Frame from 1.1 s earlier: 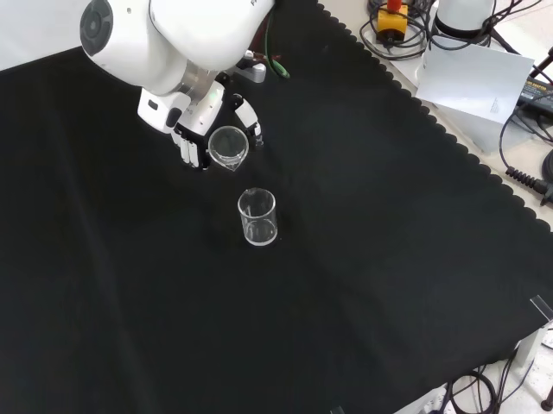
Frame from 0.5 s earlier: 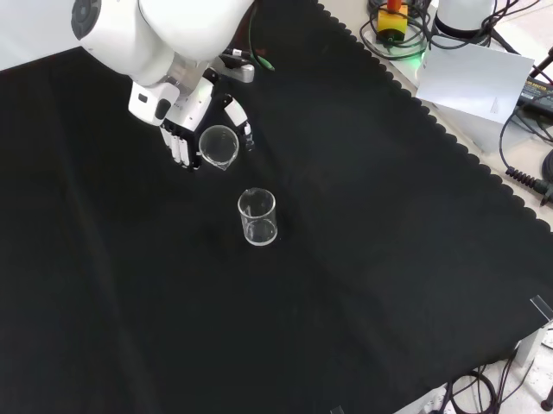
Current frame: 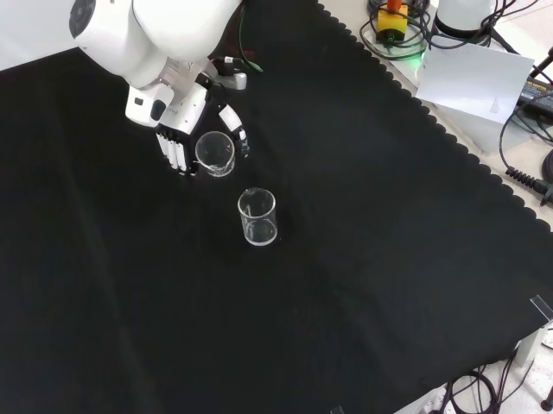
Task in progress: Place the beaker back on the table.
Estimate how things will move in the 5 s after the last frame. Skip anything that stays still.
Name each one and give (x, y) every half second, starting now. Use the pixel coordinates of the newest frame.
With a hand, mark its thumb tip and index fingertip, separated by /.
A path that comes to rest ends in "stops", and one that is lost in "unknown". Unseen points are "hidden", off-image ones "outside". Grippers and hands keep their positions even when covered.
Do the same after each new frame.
clear glass beaker: (216, 154) (214, 162) (211, 169) (207, 175) (206, 179) (207, 181) (210, 182) (215, 181) (216, 179) (215, 181) (207, 184)
five-fingered robot hand: (245, 154)/(194, 172) (242, 161)/(194, 179) (238, 167)/(194, 184) (233, 174)/(191, 187) (231, 178)/(190, 191) (233, 180)/(192, 192) (236, 181)/(195, 193) (241, 180)/(200, 192) (243, 179)/(202, 191) (241, 179)/(200, 190) (231, 179)/(195, 188)

